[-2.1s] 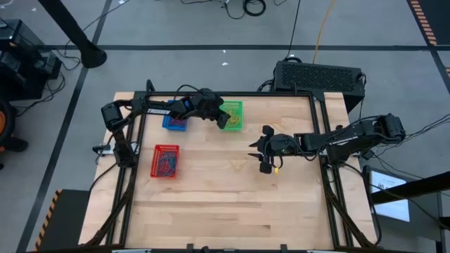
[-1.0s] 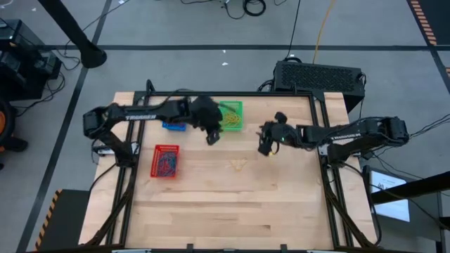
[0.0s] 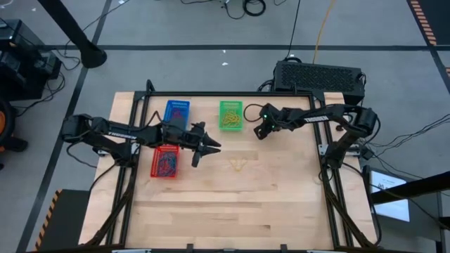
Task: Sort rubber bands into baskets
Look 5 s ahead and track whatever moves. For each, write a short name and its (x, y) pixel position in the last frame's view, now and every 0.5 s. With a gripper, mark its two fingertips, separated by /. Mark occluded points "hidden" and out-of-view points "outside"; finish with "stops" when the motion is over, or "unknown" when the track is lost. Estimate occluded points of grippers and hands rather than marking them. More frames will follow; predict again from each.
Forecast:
yellow rubber band: (242, 164) (242, 164) (242, 164) (242, 164) (242, 164) (241, 163) (240, 163) (238, 162) (236, 148) (231, 124) (230, 116)
robot's left gripper: (221, 146)/(221, 150) (223, 149)/(222, 154) (230, 150)/(229, 155) (234, 154)/(233, 163) (240, 154)/(237, 171) (241, 153)/(239, 169) (240, 154)/(239, 166) (240, 161)/(240, 161) (239, 155)/(239, 155) (228, 113)/(228, 113) (230, 112)/(230, 113)
robot's right gripper: (264, 129)/(268, 126) (264, 123)/(264, 123) (253, 126)/(253, 126) (246, 149)/(246, 149) (243, 160)/(243, 160) (241, 162)/(241, 162) (239, 162)/(239, 162) (239, 162)/(239, 161) (241, 165)/(242, 159) (247, 160)/(249, 153) (246, 155)/(248, 149)

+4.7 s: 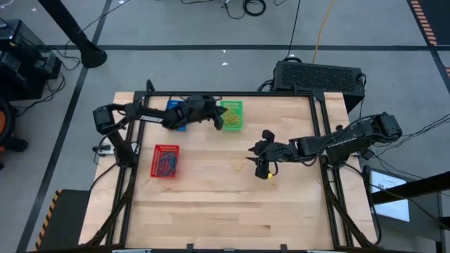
yellow rubber band: (237, 166) (237, 166) (237, 166) (237, 166) hidden hidden hidden hidden (232, 115) (232, 118) (231, 119)
robot's left gripper: (227, 108)/(227, 108) (231, 113)/(232, 114) (224, 114)/(228, 121) (238, 150)/(236, 158) (242, 167)/(239, 175) (237, 170)/(236, 172) (233, 165)/(233, 165) (231, 131)/(231, 131) (234, 108)/(234, 108) (233, 112)/(233, 112) (230, 111)/(232, 115)

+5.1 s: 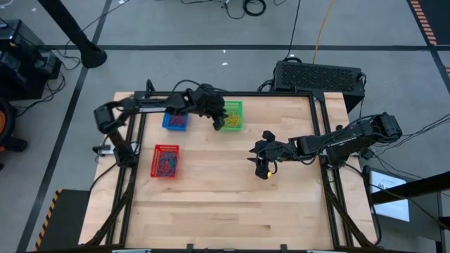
robot's left gripper: (227, 111)/(229, 116) (210, 119)/(212, 124) (198, 144)/(199, 149) (185, 134)/(186, 138) (179, 127)/(180, 131) (179, 129)/(180, 133) stops
robot's right gripper: (248, 159)/(249, 152) (246, 158)/(247, 151) (241, 153)/(242, 146) (257, 134)/(259, 129) (271, 133)/(272, 133) (274, 138)/(274, 138) stops

